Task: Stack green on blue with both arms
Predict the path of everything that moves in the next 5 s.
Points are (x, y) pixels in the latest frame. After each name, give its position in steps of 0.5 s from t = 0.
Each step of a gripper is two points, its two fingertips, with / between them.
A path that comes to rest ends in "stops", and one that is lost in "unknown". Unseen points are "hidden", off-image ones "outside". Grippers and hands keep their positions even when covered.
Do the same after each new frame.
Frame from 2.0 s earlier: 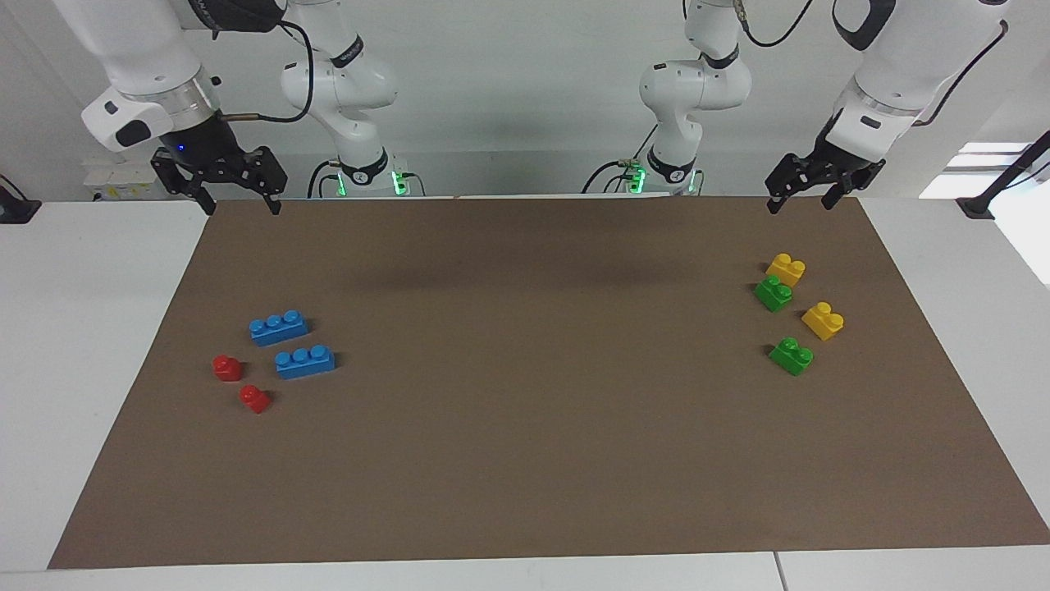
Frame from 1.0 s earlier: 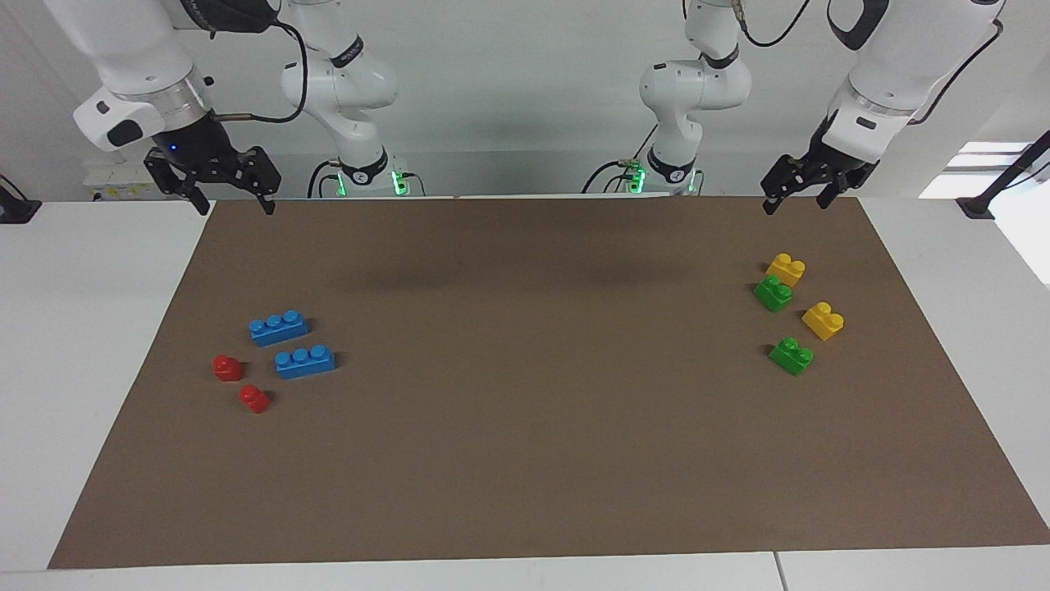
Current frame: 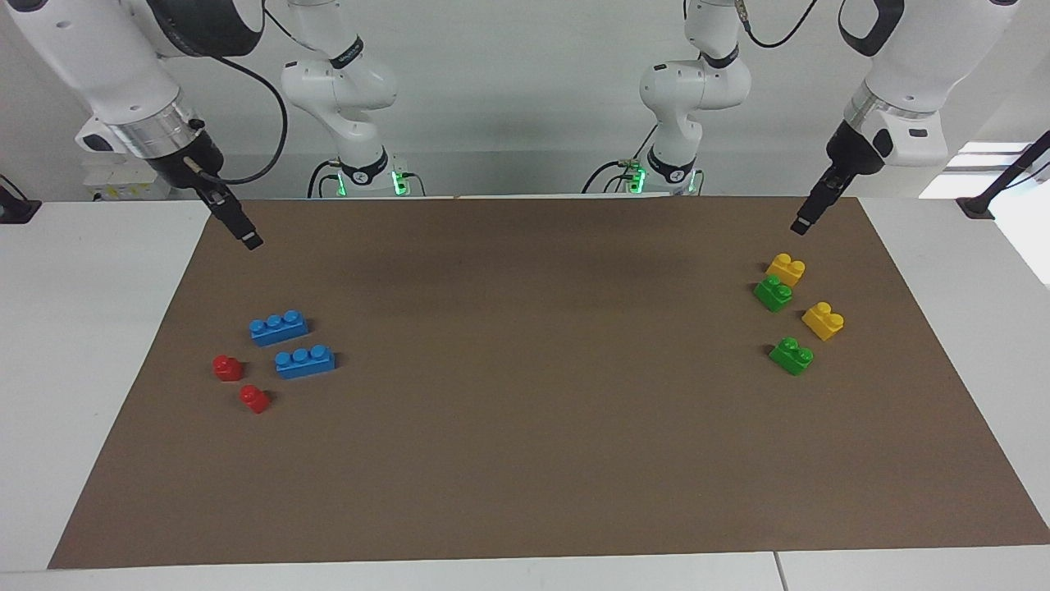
long blue brick: (305, 361) (305, 361) (305, 361) (305, 361) (305, 361) (305, 361) (305, 361) (305, 361) (315, 362) (354, 369) (424, 359)
robot's left gripper: (802, 229)/(824, 201) (806, 250)/(824, 220) (804, 278)/(819, 247) (817, 324)/(824, 289) (811, 355)/(818, 320) (800, 367)/(809, 332) (793, 371)/(805, 338) (793, 369)/(809, 341) (796, 372)/(812, 344) (793, 374)/(807, 349) (794, 369)/(801, 358)
robot's right gripper: (233, 216)/(255, 245) (245, 252)/(249, 288) (262, 300)/(260, 338) (267, 317)/(265, 356) (277, 340)/(277, 378) (290, 344)/(293, 380) (285, 343)/(287, 377) (286, 348)/(288, 373) (291, 361)/(292, 375) (329, 374)/(330, 388) (407, 357)/(407, 373)

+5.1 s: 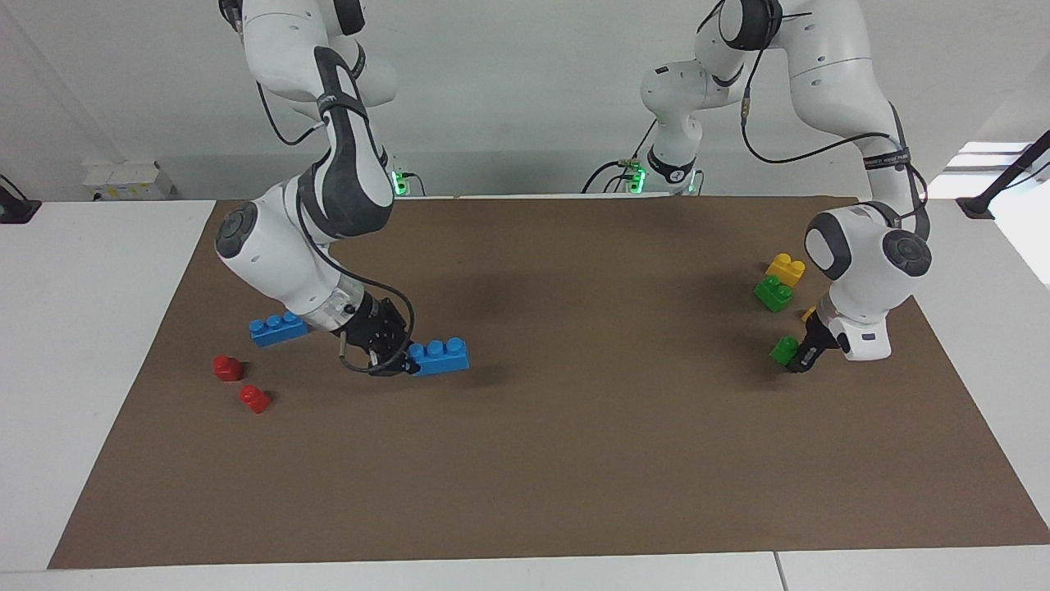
long blue brick: (438, 356) (504, 350) (528, 342) (528, 346) (527, 350) stops
small green brick: (789, 353) (784, 350) (754, 315) (655, 300) (586, 289) (557, 302) (537, 318) (530, 329) (531, 334) stops
robot's left gripper: (794, 369)/(801, 358) (791, 369)/(796, 357) (773, 331)/(771, 317) (666, 314)/(662, 299) (598, 303)/(594, 289) (570, 315)/(566, 301) (547, 331)/(544, 318) (542, 341)/(538, 327) (543, 347)/(539, 333) stops
robot's right gripper: (415, 355)/(415, 371) (482, 346)/(482, 362) (507, 338)/(508, 352) (510, 342)/(510, 356) stops

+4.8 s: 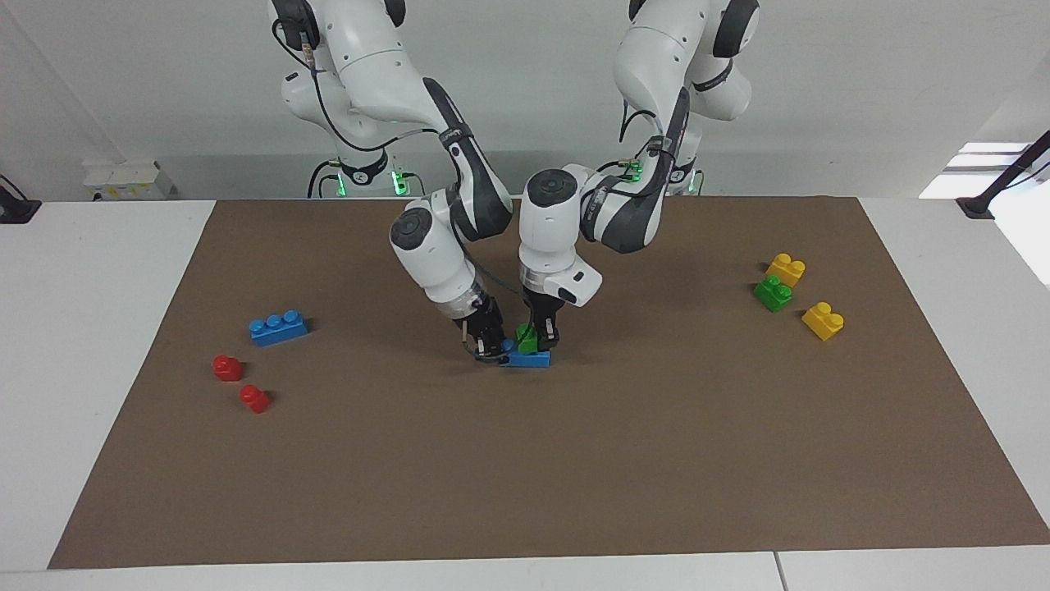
robot's left gripper: (543, 351)/(540, 338) (544, 352)/(540, 340) (543, 355)/(540, 342) (550, 368)/(543, 334) (555, 367)/(548, 332) (593, 351)/(582, 316) (637, 335)/(623, 299) (688, 324)/(679, 284) (763, 291)/(760, 252) (812, 258)/(834, 227) (806, 236)/(855, 225)
robot's right gripper: (506, 349)/(505, 362) (506, 349)/(505, 363) (506, 349)/(505, 362) (506, 349)/(505, 363) (504, 351)/(503, 365) (503, 345)/(501, 371) (503, 343)/(500, 373) (491, 348)/(486, 380) (467, 332)/(464, 371) (391, 316)/(401, 353) (328, 293)/(351, 323)

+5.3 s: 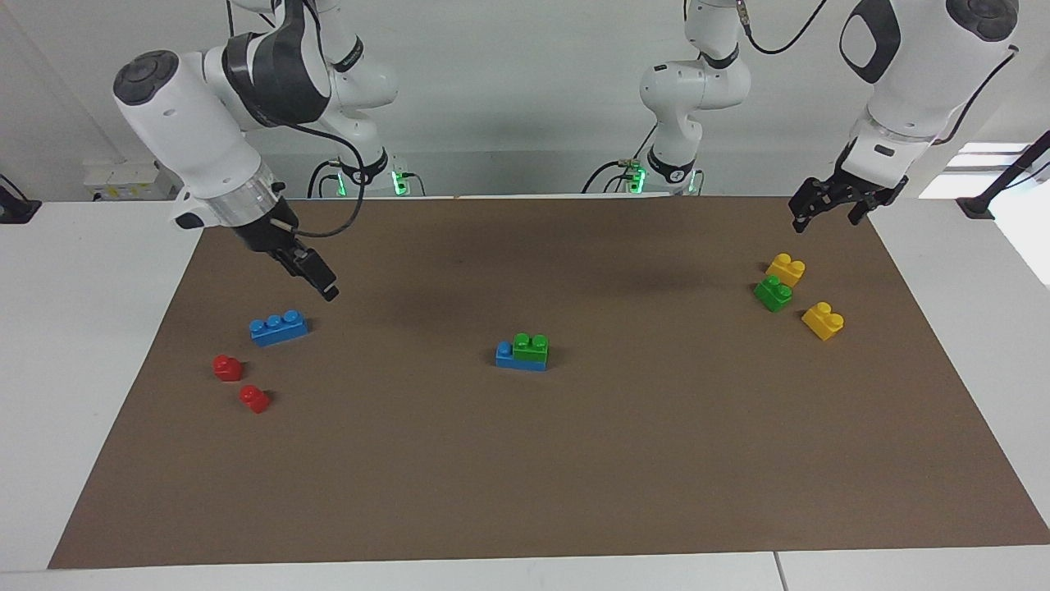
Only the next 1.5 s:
robot's right gripper: (298, 273)/(331, 295) (253, 254)/(299, 266) (244, 230)/(293, 240) (228, 230)/(281, 239)

